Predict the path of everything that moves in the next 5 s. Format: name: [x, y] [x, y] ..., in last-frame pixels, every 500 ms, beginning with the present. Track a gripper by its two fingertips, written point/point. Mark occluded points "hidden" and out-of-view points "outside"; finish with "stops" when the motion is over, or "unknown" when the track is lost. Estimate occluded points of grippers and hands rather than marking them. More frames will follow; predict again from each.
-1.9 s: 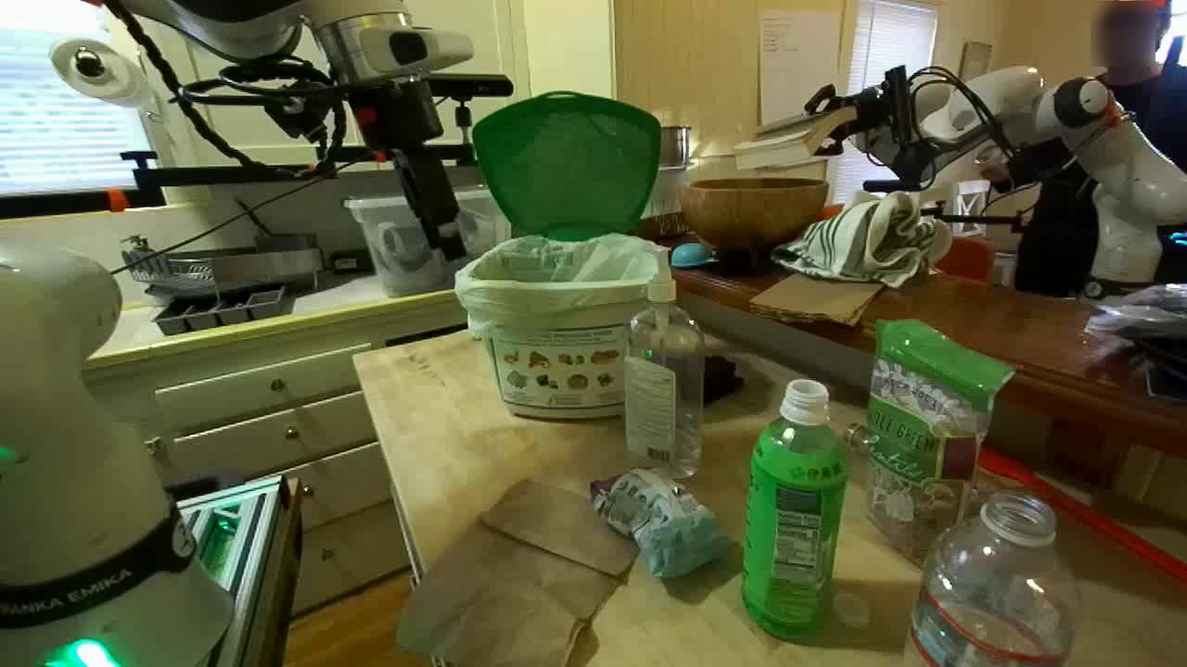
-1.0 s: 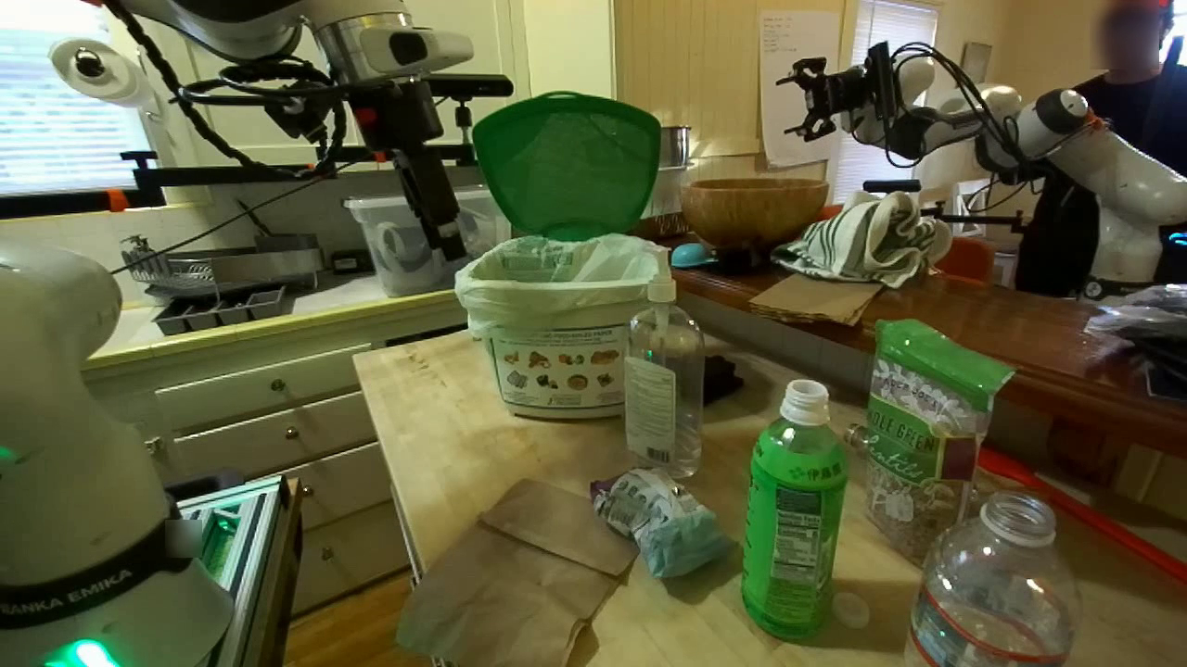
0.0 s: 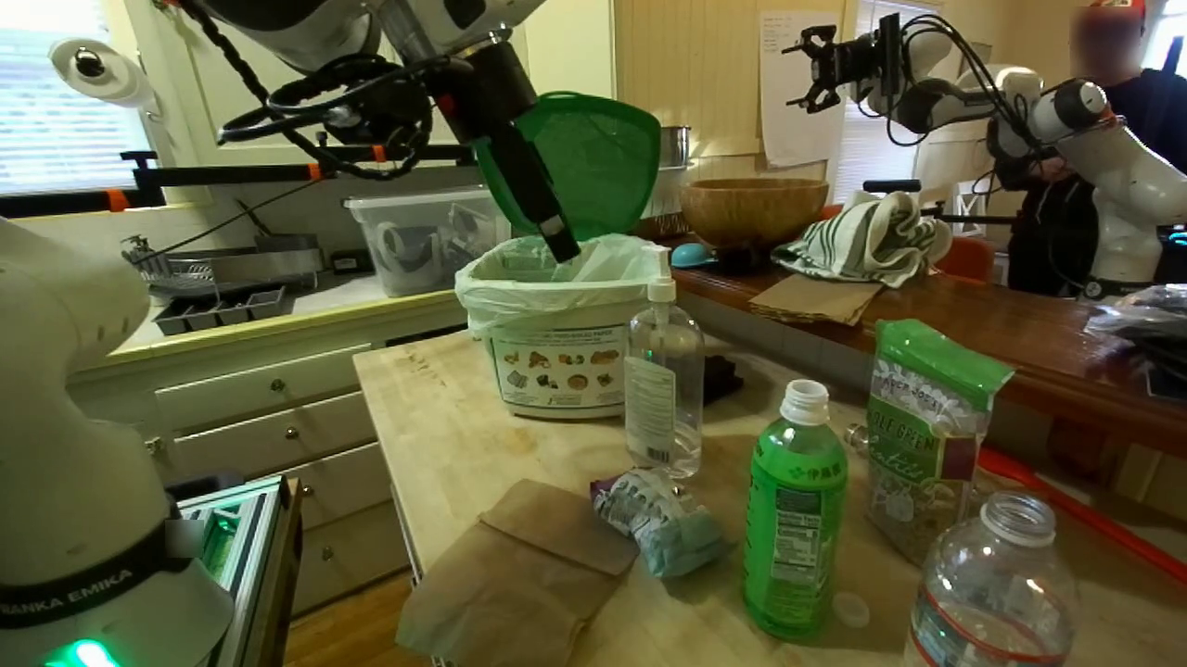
gripper: [574, 259]/[568, 242] [654, 282]/[644, 261] [723, 315]/[707, 288] [773, 339]/[751, 309] [788, 347]/[764, 316] [785, 364]/[762, 332] [785, 381]/[766, 345] [790, 383]/[773, 346] [794, 377]/[776, 341] [798, 312]/[778, 281] [732, 274]/[720, 246]

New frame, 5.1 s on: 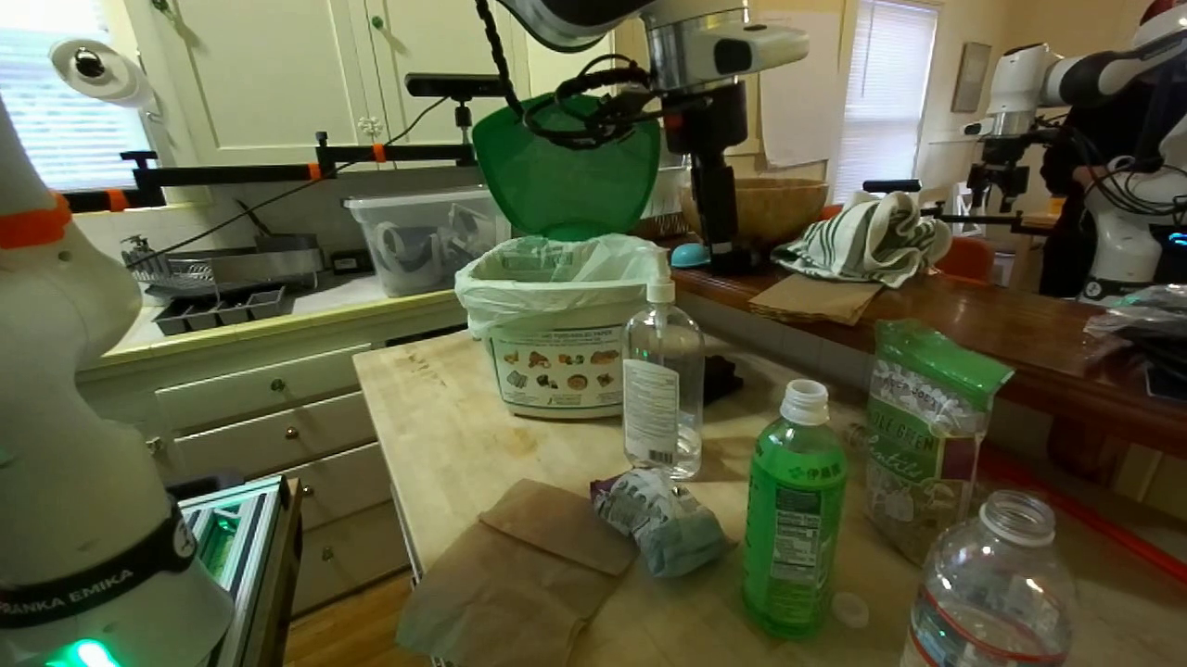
clear hand sanitizer pump bottle: [662, 380] [662, 380] [662, 380] [665, 378] [667, 373] [642, 376] [590, 382] [575, 382] stops
gripper: [725, 275]/[714, 247] [686, 284]/[680, 256] [666, 280]/[662, 259] [655, 268]/[653, 255] [645, 265]/[644, 260] [615, 268]/[615, 263] [574, 267]/[573, 262] [557, 260]/[554, 246] [618, 230]/[606, 206] [682, 292]/[665, 260] [715, 342]/[696, 304]

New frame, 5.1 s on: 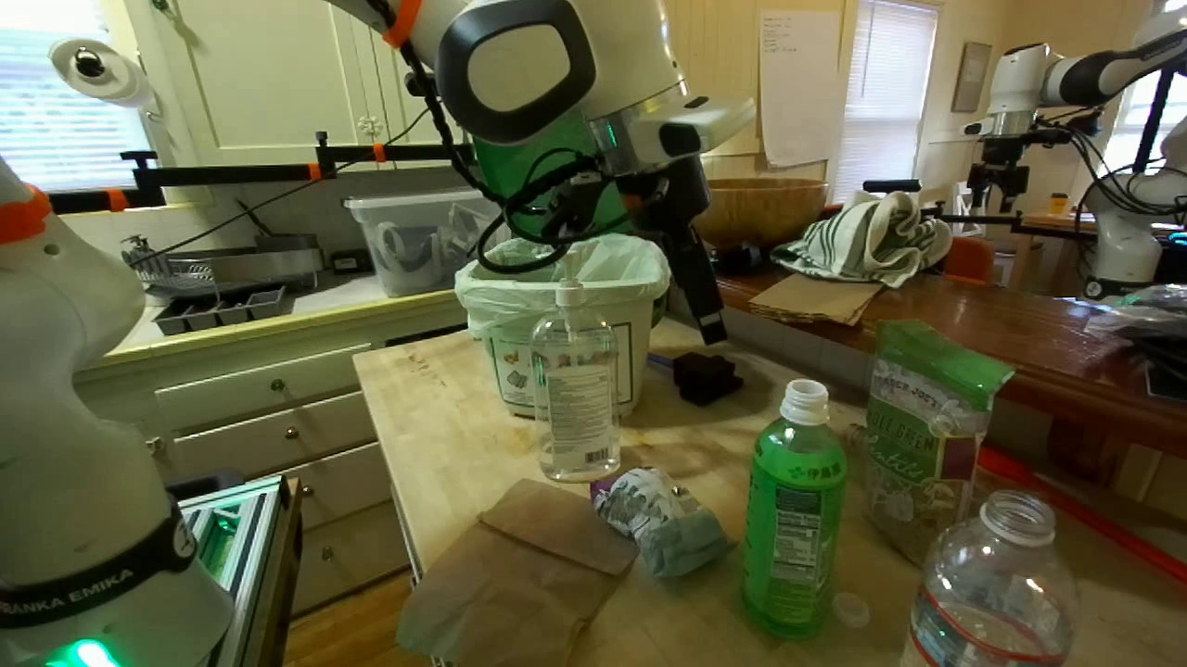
gripper: [717, 340]/[698, 302] [727, 371]/[715, 328] [756, 402]/[742, 357] [769, 420]/[752, 376] [777, 435]/[759, 390] [780, 444]/[763, 399] [785, 453]/[772, 406] [785, 455]/[775, 417] [782, 460]/[770, 415] [787, 456]/[778, 423] [792, 458]/[779, 419]

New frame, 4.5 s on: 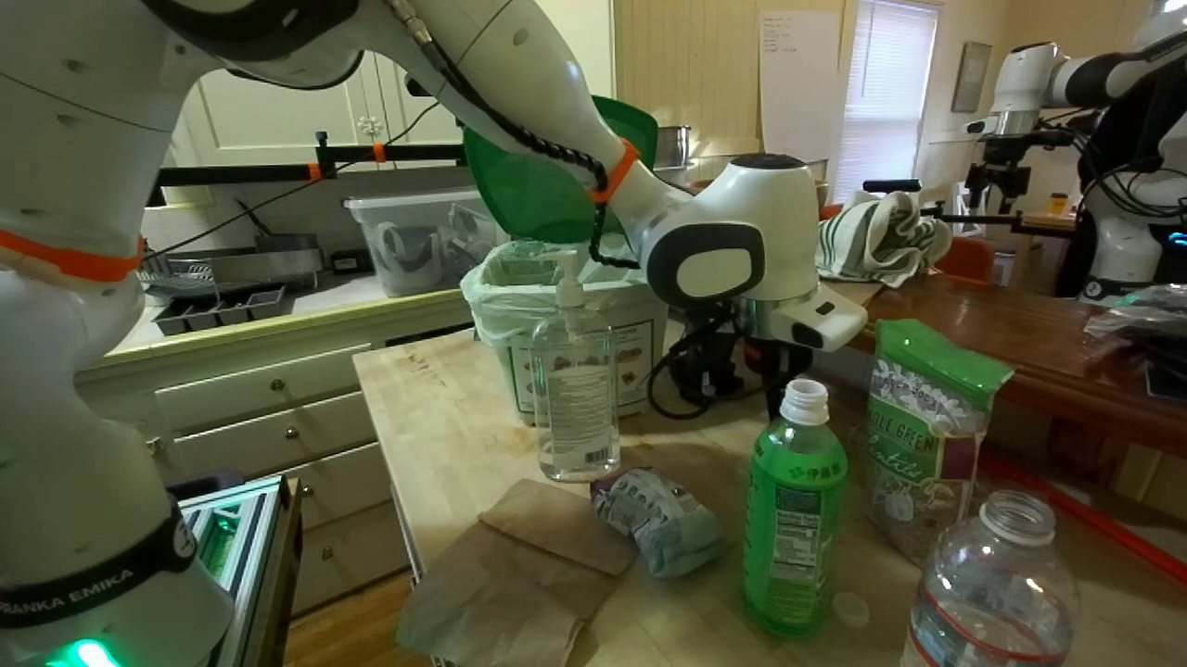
gripper: [786, 455]/[777, 424] [792, 458]/[778, 417] [794, 447]/[788, 429] [804, 433]/[797, 416] [827, 379]/[819, 364] [817, 336]/[810, 321] [816, 324]/[809, 308] [816, 341]/[811, 321] [802, 363]/[798, 340] [802, 380]/[798, 355] [801, 381]/[798, 355]

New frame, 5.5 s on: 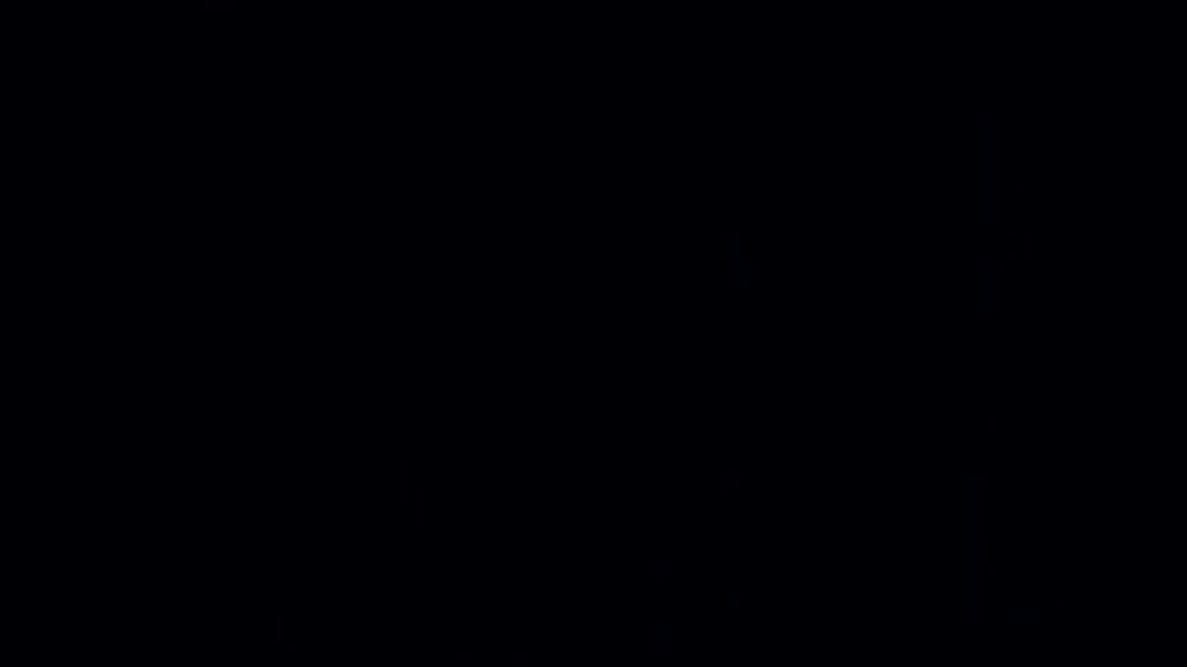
gripper: [805, 396]/[803, 368] [814, 391]/[812, 362] [825, 390]/[823, 361] stops

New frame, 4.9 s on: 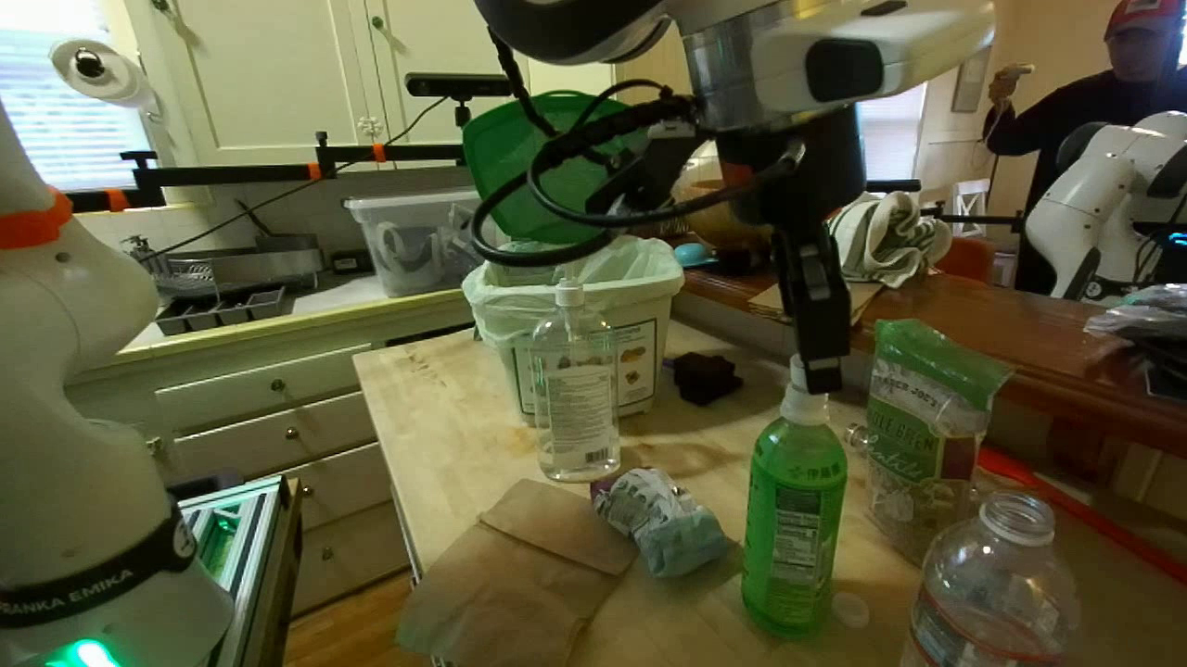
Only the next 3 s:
gripper: [825, 391]/[817, 366] [826, 384]/[817, 359] [818, 395]/[809, 369] [823, 408]/[807, 358] [828, 401]/[803, 332] [824, 361]/[796, 299] [799, 330]/[769, 277]

